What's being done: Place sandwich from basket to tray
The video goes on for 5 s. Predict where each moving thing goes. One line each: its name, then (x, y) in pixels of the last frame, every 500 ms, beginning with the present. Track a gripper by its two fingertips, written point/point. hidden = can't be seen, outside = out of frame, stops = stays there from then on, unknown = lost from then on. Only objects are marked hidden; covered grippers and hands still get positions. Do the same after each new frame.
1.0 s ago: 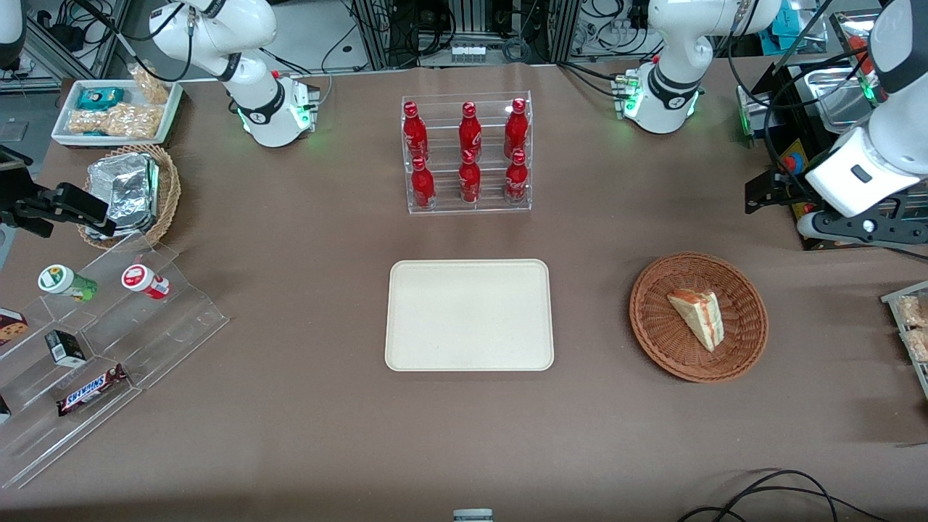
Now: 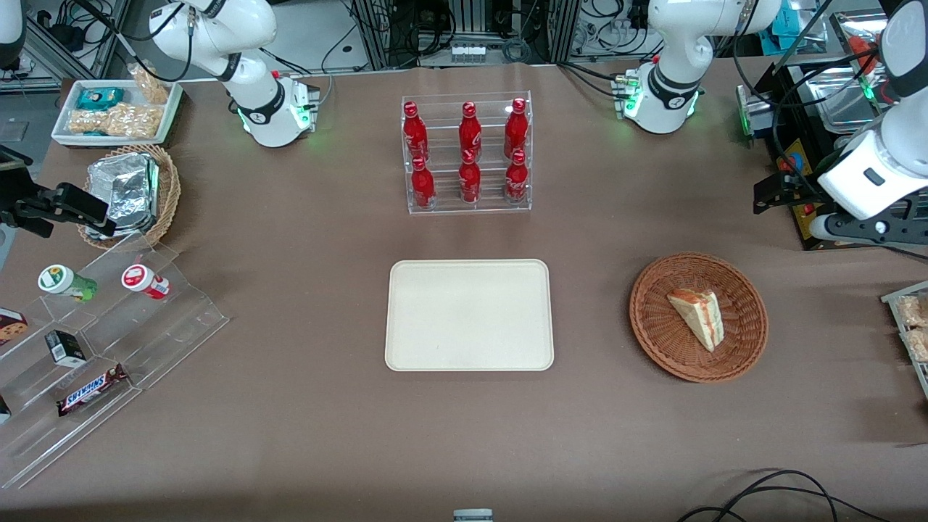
triangular sandwich: (699, 316) (699, 316) (699, 316) (699, 316) (708, 312) (675, 303) (576, 308) (492, 313) (470, 315) stops
gripper: (758, 209)/(815, 214) (720, 245)/(769, 248) (697, 284)/(737, 272) (690, 313)/(716, 288) (695, 304)/(709, 290) (691, 290)/(700, 283) (569, 288)/(574, 286) (483, 292)/(488, 291) (467, 296)/(473, 294) (455, 295)/(482, 289) (489, 261)/(534, 247)

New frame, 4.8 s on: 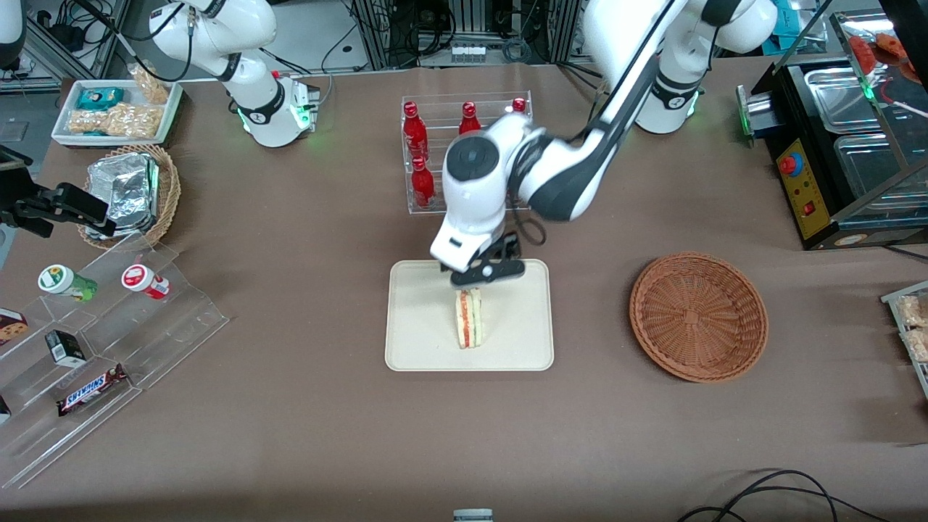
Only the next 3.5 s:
gripper: (459, 275)/(502, 266) (540, 268)/(584, 248) (626, 263)/(673, 247) (689, 219)/(742, 212) (710, 211)/(764, 205) (721, 210)/(776, 203) (736, 209)/(791, 203) (770, 211)/(829, 208)

